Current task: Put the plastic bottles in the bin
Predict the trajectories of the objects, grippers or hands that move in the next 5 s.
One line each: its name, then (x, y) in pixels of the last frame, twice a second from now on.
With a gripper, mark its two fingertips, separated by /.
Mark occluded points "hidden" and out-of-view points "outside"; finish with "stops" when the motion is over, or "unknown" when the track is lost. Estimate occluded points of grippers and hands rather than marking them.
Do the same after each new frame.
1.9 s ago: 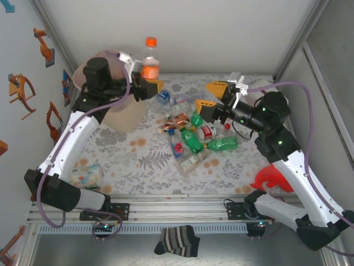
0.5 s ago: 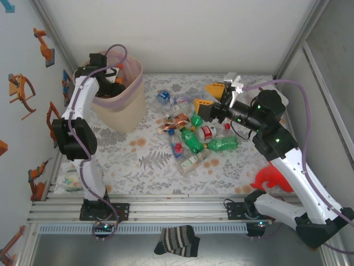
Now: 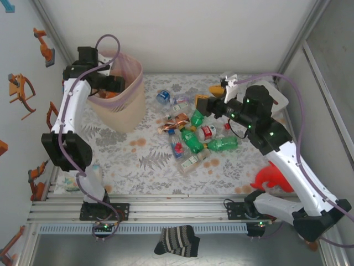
green plastic bottle: (222, 144) (222, 144) (222, 144) (222, 144) (222, 144) (224, 140) (231, 129) (237, 117) (217, 110) (196, 104) (188, 102)
robot's left gripper: (107, 83)/(122, 86) (107, 78)/(123, 80) (114, 77)/(128, 80) (115, 75)/(129, 79) (116, 75)/(129, 79) (117, 76)/(130, 80) (119, 77)/(131, 81) (145, 81)/(154, 89) (174, 93)/(178, 107) (194, 101)/(192, 118) (198, 106)/(194, 118)
robot's right gripper: (196, 97)/(209, 90) (204, 97)/(217, 97) (218, 117)/(228, 127) (226, 135)/(231, 148) (225, 135)/(229, 148) (226, 140)/(228, 150) (243, 135)/(246, 146) (236, 108)/(247, 112) (205, 99)/(212, 93) (186, 101)/(189, 91) (179, 103)/(182, 93)

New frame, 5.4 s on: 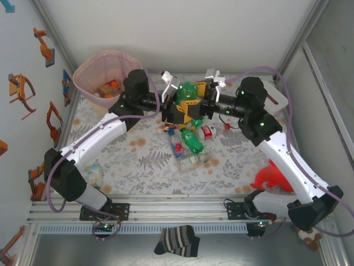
green plastic bottle: (186, 102) (155, 77) (121, 62) (110, 69) (112, 78) (116, 81) (120, 83) stops
robot's left gripper: (196, 106)/(193, 117) (166, 81)/(170, 92) (115, 57)/(128, 63) (106, 72)/(118, 76) (107, 81)/(117, 85) (105, 82)/(121, 88) (111, 78)/(124, 82) (114, 81)/(124, 83) (110, 76)/(122, 78) (112, 81)/(124, 83) (114, 81)/(126, 83)
robot's right gripper: (181, 103)/(187, 90) (193, 103)/(203, 89) (193, 104)/(203, 91) (196, 106)/(205, 92) (196, 107)/(206, 94) (196, 107)/(206, 94) (196, 108)/(206, 95) (196, 103)/(208, 93) (208, 99)/(221, 104) (217, 114)/(226, 126) (213, 119)/(221, 135)

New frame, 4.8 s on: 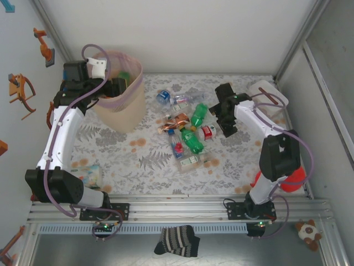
red-capped clear bottle: (213, 131) (213, 131) (214, 128) (220, 119) (222, 99) (203, 89) (189, 88) (185, 87) (177, 82) (140, 63) (99, 65)
robot's left gripper: (113, 81)/(125, 83) (115, 83)/(126, 85) (115, 83)/(126, 85) (120, 80)/(131, 82) (147, 77)/(156, 84) (170, 79)/(173, 94) (191, 91)/(187, 107) (192, 97)/(188, 108) (186, 94)/(183, 102) (143, 67)/(150, 75) (99, 71)/(109, 70)
robot's right gripper: (215, 116)/(225, 132) (212, 124)/(219, 138) (214, 127)/(219, 136) (224, 114)/(229, 122) (220, 90)/(229, 94) (197, 82)/(202, 79) (183, 90)/(186, 83) (181, 90)/(184, 82) (183, 93)/(191, 79) (189, 95)/(200, 81) (190, 95)/(200, 82)

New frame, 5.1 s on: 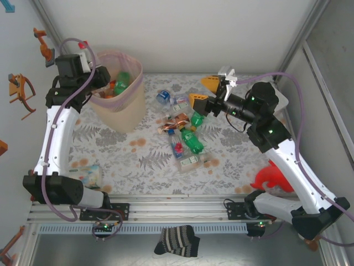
red-capped clear bottle: (91, 66) (90, 76) (94, 76) (97, 79) (100, 80) (101, 82) (101, 84) (101, 92) (99, 95) (97, 97) (97, 97)
robot's left gripper: (95, 76)/(105, 72) (92, 79)/(100, 72) (96, 85)/(103, 78) (99, 87)/(104, 80) (105, 90)/(111, 83) (103, 100)/(112, 88) (101, 93)/(112, 77) (103, 86)/(111, 77) (108, 95)/(111, 90) (109, 85)/(113, 80) (112, 75)/(121, 68)
robot's right gripper: (190, 95)/(201, 82) (190, 97)/(201, 85) (191, 98)/(202, 86) (192, 99)/(203, 88) (192, 100)/(203, 88) (193, 102)/(205, 90) (196, 101)/(208, 90) (193, 102)/(206, 92) (193, 102)/(206, 93) (196, 99)/(209, 94) (196, 105)/(210, 105)

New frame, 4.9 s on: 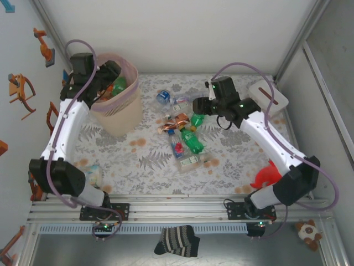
green plastic bottle: (198, 116) (198, 116) (198, 116) (198, 116) (201, 116) (203, 102) (200, 88) (190, 86) (164, 75) (136, 61) (125, 67)
robot's left gripper: (110, 75)/(118, 68) (119, 77)/(130, 74) (120, 83)/(132, 80) (124, 83)/(135, 80) (129, 81)/(139, 79) (151, 82)/(162, 85) (176, 85)/(183, 94) (192, 89)/(195, 98) (188, 90)/(191, 97) (136, 66)/(147, 70) (105, 71)/(118, 71)
robot's right gripper: (196, 105)/(209, 104) (199, 104)/(212, 109) (196, 108)/(208, 114) (197, 108)/(207, 114) (197, 111)/(207, 116) (201, 90)/(211, 94) (195, 75)/(204, 77) (181, 76)/(188, 75) (184, 77)/(195, 75) (193, 82)/(206, 80) (193, 85)/(207, 82)

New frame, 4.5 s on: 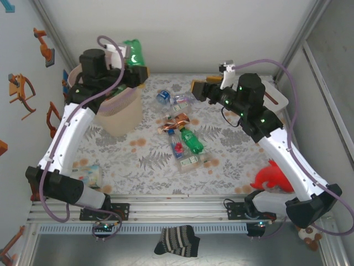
green plastic bottle: (136, 61) (125, 67) (117, 74) (119, 81) (120, 89) stops
robot's left gripper: (137, 66)/(148, 70) (105, 71)/(118, 71) (118, 80)/(129, 79) (119, 87)/(131, 85) (112, 81)/(128, 79) (112, 82)/(128, 79) (116, 79)/(130, 77) (117, 79)/(130, 76) stops
robot's right gripper: (193, 82)/(206, 79) (193, 85)/(207, 82) (196, 85)/(209, 82) (197, 85)/(211, 83) (198, 87)/(212, 85) (194, 103)/(207, 101) (189, 121)/(200, 117) (184, 131)/(195, 126) (182, 135)/(193, 129) stops

